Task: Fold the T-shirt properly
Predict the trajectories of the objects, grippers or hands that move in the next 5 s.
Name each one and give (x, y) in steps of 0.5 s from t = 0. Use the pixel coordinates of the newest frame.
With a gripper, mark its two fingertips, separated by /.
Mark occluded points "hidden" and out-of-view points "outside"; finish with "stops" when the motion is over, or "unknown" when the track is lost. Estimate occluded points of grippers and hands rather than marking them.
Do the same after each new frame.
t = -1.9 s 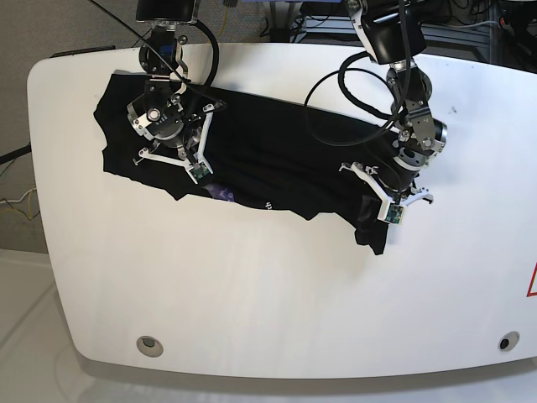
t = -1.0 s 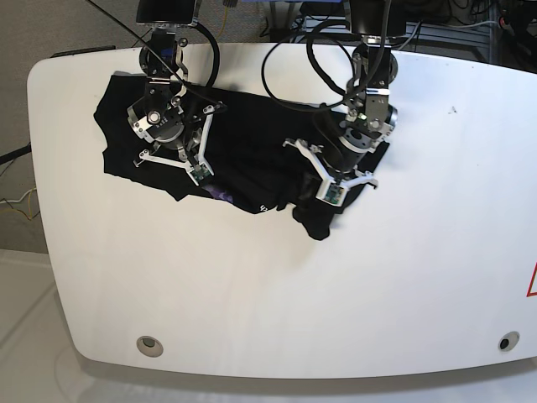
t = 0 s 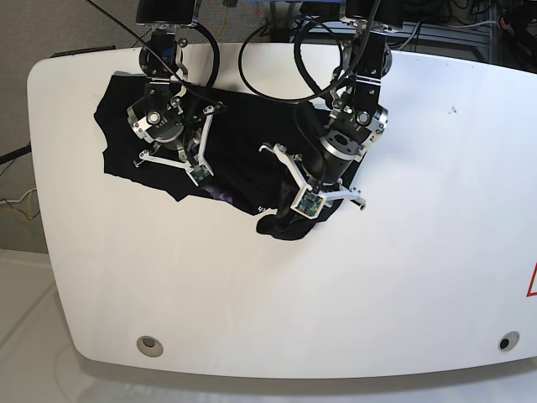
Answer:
robot's left gripper: (288, 220)/(283, 217) (271, 213)/(266, 210) (247, 207)/(242, 204) (241, 189)/(237, 185) (238, 175)/(233, 172) (239, 162)/(235, 159) (243, 169)/(216, 148) (247, 198)/(218, 176) (277, 191)/(248, 172) (309, 181)/(280, 165) (319, 167)/(291, 154)

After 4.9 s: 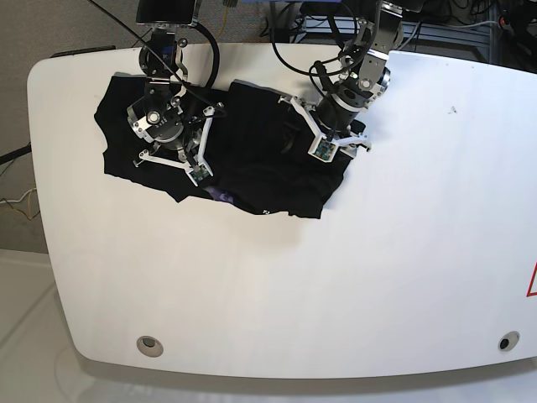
black T-shirt: (229, 148) (230, 146) (231, 145) (234, 147) (240, 152) (243, 155) (251, 158) (260, 161) stops
robot's left gripper: (318, 166)/(290, 152) (319, 168)/(291, 155) (319, 168)/(292, 155) (322, 170)/(294, 156) (338, 179)/(310, 167) (339, 179)/(311, 167) (343, 180)/(316, 168) (359, 183)/(331, 173) stops
robot's right gripper: (197, 140)/(195, 141) (192, 139)/(191, 140) (182, 163)/(170, 169) (148, 160)/(126, 164) (97, 134)/(71, 128) (91, 113)/(66, 104) (107, 115)/(82, 106) (113, 120)/(88, 112) (124, 123)/(100, 114) (136, 141)/(114, 132) (145, 138)/(123, 129)

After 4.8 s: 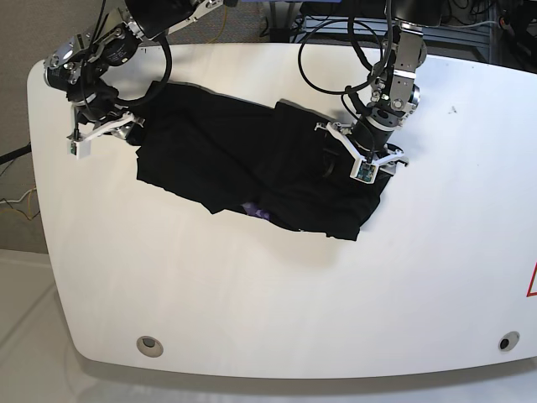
black T-shirt: (262, 162) (262, 162) (263, 162) (264, 162) (265, 162) (267, 163) (272, 167) (277, 170) (289, 175) (307, 177) (320, 179)
robot's right gripper: (139, 142)/(117, 134) (146, 139)/(121, 128) (153, 135)/(128, 124) (158, 141)/(134, 130) (170, 143)/(146, 134) (179, 144)/(159, 139) (187, 143)/(182, 142) (202, 156)/(198, 156) (215, 183)/(211, 183) (267, 188)/(263, 190) (296, 196)/(292, 198)

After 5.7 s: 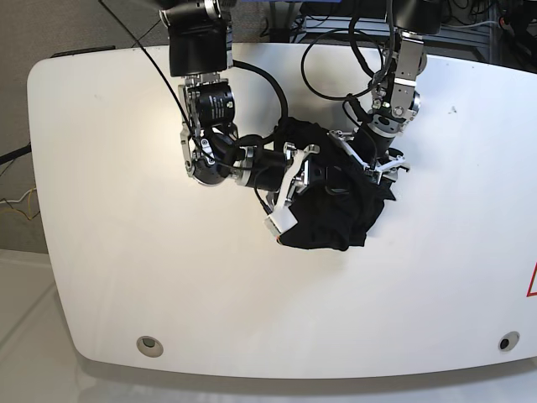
black T-shirt: (335, 183) (340, 184) (344, 185) (344, 184) (343, 184) (344, 183) (347, 184) (350, 185) (361, 182) (372, 178) (371, 178)
robot's left gripper: (361, 188)/(333, 179) (368, 189)/(340, 180) (378, 192)/(349, 183) (376, 200)/(347, 191) (379, 204)/(342, 195) (402, 224)/(362, 217) (436, 230)/(395, 227) (454, 241)/(411, 239) (459, 260)/(415, 258) (463, 271)/(418, 269) (465, 278)/(420, 277)
robot's right gripper: (349, 188)/(346, 191) (346, 195)/(342, 197) (345, 194)/(341, 197) (340, 194)/(336, 197) (337, 193)/(333, 196) (337, 196)/(333, 199) (338, 193)/(334, 196) (340, 193)/(336, 196) (356, 188)/(352, 191) (370, 184)/(360, 192) (376, 187)/(359, 199)

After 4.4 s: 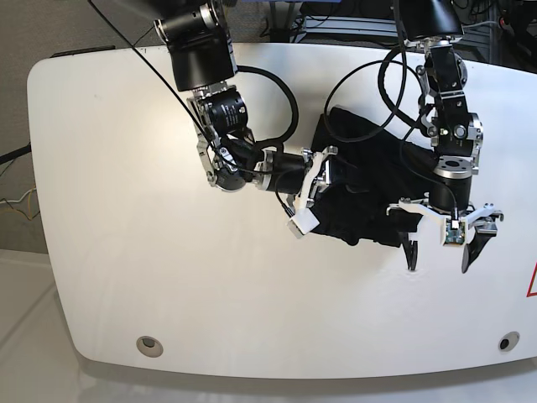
robot's left gripper: (462, 269)/(417, 267) (465, 277)/(420, 276) (441, 282)/(395, 277) (437, 283)/(391, 276) (437, 283)/(391, 276) (415, 283)/(369, 273) (396, 285)/(350, 271) (403, 254)/(358, 241) (406, 220)/(364, 210) (401, 193)/(363, 185) (409, 177)/(372, 170)
robot's right gripper: (369, 186)/(363, 191) (373, 184)/(357, 196) (383, 191)/(365, 203) (410, 174)/(393, 187) (419, 182)/(403, 193) (392, 192)/(375, 205) (324, 218)/(305, 227) (266, 232)/(249, 235) (270, 238)/(261, 239) (307, 238)/(298, 241) (328, 238)/(321, 242)

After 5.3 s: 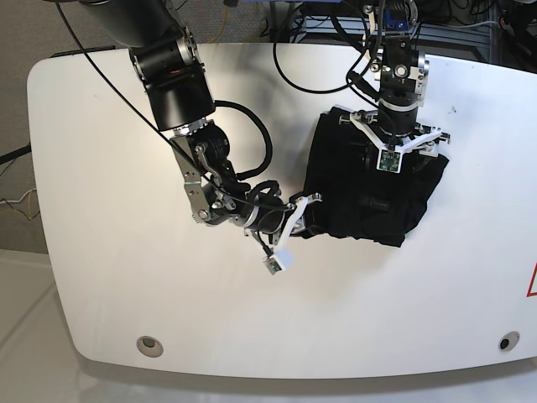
black T-shirt: (371, 178) (372, 177) (373, 179) (371, 188) (368, 202) (366, 212) stops
robot's left gripper: (408, 176)/(371, 169) (413, 173)/(375, 169) (415, 177)/(380, 174) (423, 188)/(389, 185) (416, 211)/(382, 203) (396, 232)/(365, 217) (405, 242)/(371, 226) (409, 210)/(374, 198) (382, 197)/(347, 187) (367, 185)/(333, 175) (363, 182)/(330, 172)
robot's right gripper: (327, 230)/(319, 233) (336, 224)/(329, 228) (318, 202)/(311, 205) (311, 184)/(303, 187) (313, 166)/(306, 170) (320, 165)/(313, 170) (323, 211)/(315, 217) (312, 252)/(310, 253) (346, 241)/(344, 243) (341, 224)/(339, 225) (336, 214)/(335, 215)

